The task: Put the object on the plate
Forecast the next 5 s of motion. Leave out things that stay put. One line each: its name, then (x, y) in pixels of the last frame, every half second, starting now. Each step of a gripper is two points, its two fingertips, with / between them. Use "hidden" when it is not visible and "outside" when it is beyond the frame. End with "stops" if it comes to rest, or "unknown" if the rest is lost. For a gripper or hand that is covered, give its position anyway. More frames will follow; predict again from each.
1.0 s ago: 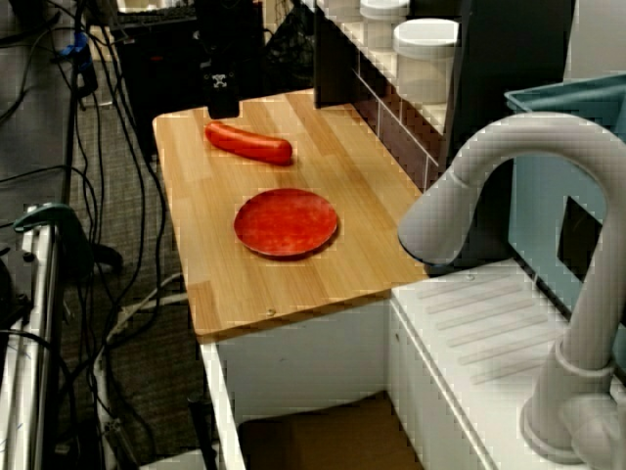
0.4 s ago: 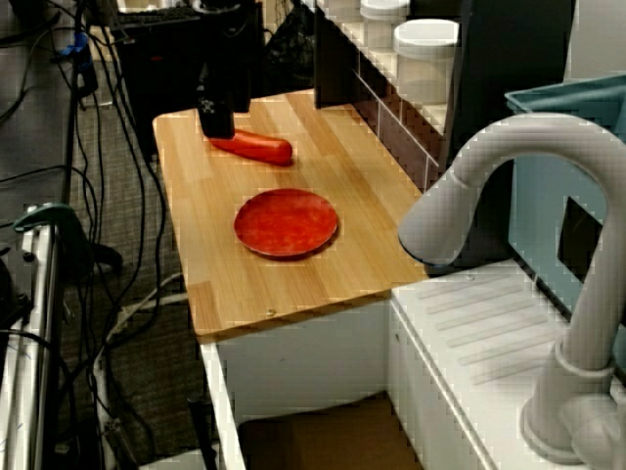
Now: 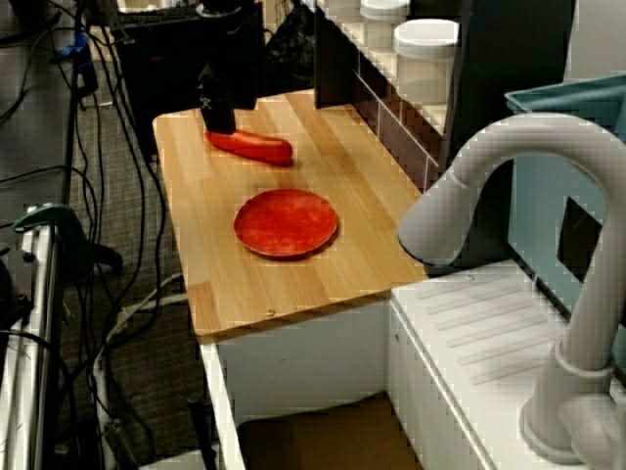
red sausage: (248, 144) (248, 144) (248, 144) (248, 144) (246, 144) (248, 133) (255, 114) (259, 125) (268, 162) (277, 185) (278, 190)
black robot gripper: (224, 132)/(245, 107) (226, 123)/(247, 97) (238, 135)/(253, 110) (244, 146)/(259, 122) (240, 152)/(251, 132) (242, 143)/(251, 125) (246, 125)/(256, 106) (249, 136)/(260, 116) (257, 174)/(270, 153) (267, 199)/(280, 177) (269, 205)/(281, 182)

